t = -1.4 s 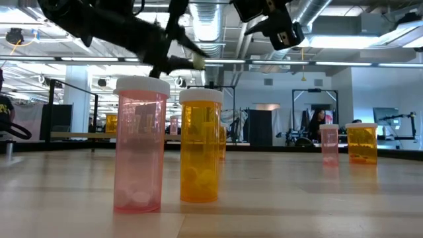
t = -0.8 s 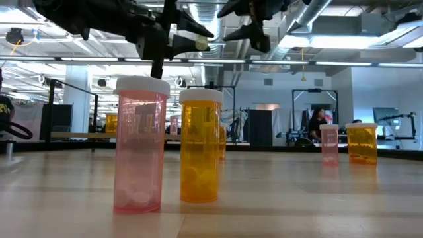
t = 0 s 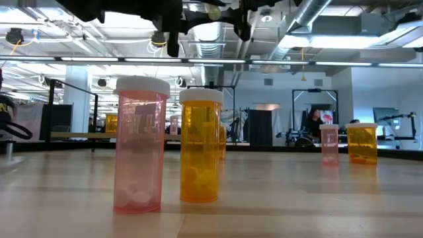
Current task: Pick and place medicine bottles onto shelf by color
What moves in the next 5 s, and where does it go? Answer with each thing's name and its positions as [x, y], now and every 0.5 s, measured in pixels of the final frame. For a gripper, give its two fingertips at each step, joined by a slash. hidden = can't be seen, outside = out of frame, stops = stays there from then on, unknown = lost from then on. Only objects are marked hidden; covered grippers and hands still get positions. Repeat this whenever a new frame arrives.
small pale green pill bottle: [213, 11] [214, 7] [216, 4] [218, 5] [223, 18] [237, 43] [262, 55] [282, 61] [276, 96] [269, 131] [266, 129]
robot's left gripper: [224, 8]/[223, 16] outside/[226, 9] outside/[226, 9] outside/[226, 11] outside/[226, 17] [218, 23]/[218, 40] [194, 86]/[194, 95] [218, 64]/[213, 57] [211, 42]/[204, 30] [201, 16]/[194, 1] [200, 23]/[194, 9]
robot's right gripper: outside/[206, 16] outside/[202, 2] outside outside/[203, 2] [207, 4]/[208, 17] [222, 45]/[225, 54] [250, 32]/[253, 40] [268, 62]/[273, 66] [257, 95]/[262, 97] [256, 125]/[261, 124] [253, 120]/[255, 122]

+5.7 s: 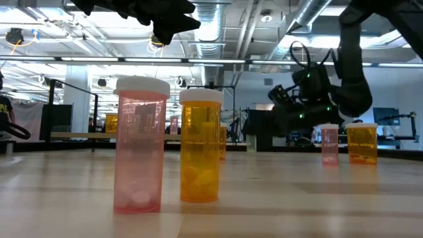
robot's left gripper: [200, 24]/[194, 10] [200, 25]/[195, 12] [200, 27]/[196, 15] [200, 30]/[197, 18] [197, 38]/[196, 29] [198, 49]/[198, 41] [200, 63]/[197, 57] [197, 71]/[192, 66] [200, 69]/[196, 63] [225, 92]/[225, 88] [225, 101]/[223, 95]
robot's right gripper: [241, 133]/[241, 134] [235, 132]/[236, 134] [233, 132]/[234, 134] [233, 132]/[234, 135] [235, 106]/[235, 113] [270, 78]/[270, 89] [286, 87]/[285, 98] [295, 97]/[293, 105] [300, 112]/[301, 117] [304, 122]/[307, 129] [304, 123]/[308, 130]

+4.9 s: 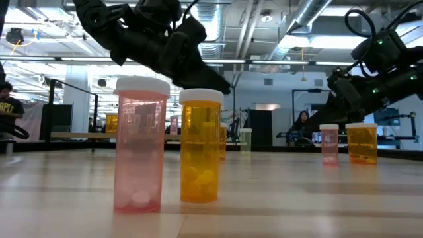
wide amber pill bottle: [214, 141] [214, 141] [214, 141] [214, 141] [213, 141] [195, 117] [178, 93] [137, 93] [112, 105] [104, 112] [100, 118]
robot's left gripper: [230, 92]/[229, 86] [220, 111]/[217, 114] [223, 119]/[225, 120] [219, 136]/[224, 139] [218, 138]/[221, 141] [222, 134]/[224, 133] [192, 93]/[193, 88] [133, 92]/[141, 90] [104, 106]/[115, 107] [97, 116]/[110, 117] [95, 115]/[108, 116]

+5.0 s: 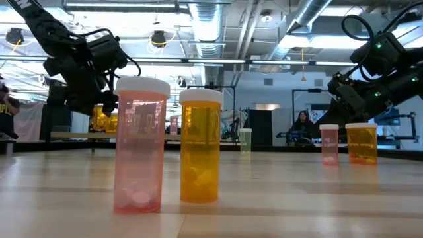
robot's left gripper: [95, 115]/[108, 116] [99, 118]/[112, 118] [98, 117]/[110, 118] [100, 121]/[113, 122] [98, 121]/[112, 122] [97, 121]/[111, 122] [97, 115]/[115, 116] [103, 93]/[120, 93] [136, 76]/[149, 71] [173, 59]/[178, 46] [204, 35]/[193, 12]

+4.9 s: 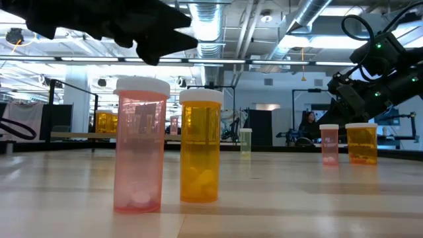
pink pill bottle: [140, 144] [140, 144] [140, 144] [140, 144] [140, 144] [140, 144] [140, 144] [140, 144] [142, 145] [144, 133] [144, 108]
robot's left gripper: [198, 42]/[191, 24] [239, 2]/outside outside outside [209, 72]/[201, 41] [172, 54]/outside [170, 92]/[138, 57] [164, 125]/[143, 117] [156, 129]/[142, 126] [155, 130]/[146, 127] [162, 60]/[160, 58]
robot's right gripper: [308, 130]/[312, 136] [308, 130]/[312, 136] [308, 130]/[312, 136] [309, 132]/[313, 138] [312, 136]/[315, 142] [313, 138]/[317, 143] [315, 141]/[319, 146] stops

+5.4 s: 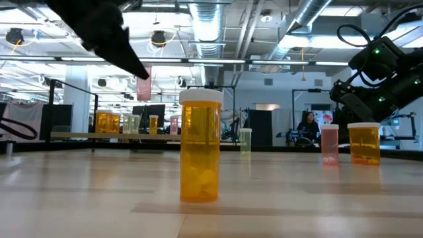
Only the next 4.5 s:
pink pill bottle: [144, 82] [154, 96] [165, 110] [172, 121] stops
robot's left gripper: [146, 77]/[147, 77] [135, 83]/[139, 83] [162, 107]/[166, 107] [172, 121]/[177, 122] [169, 123]/[174, 123] [171, 123]/[175, 123] [171, 123]/[175, 123] [168, 125]/[175, 125] [169, 117]/[178, 116] [172, 92]/[181, 90]

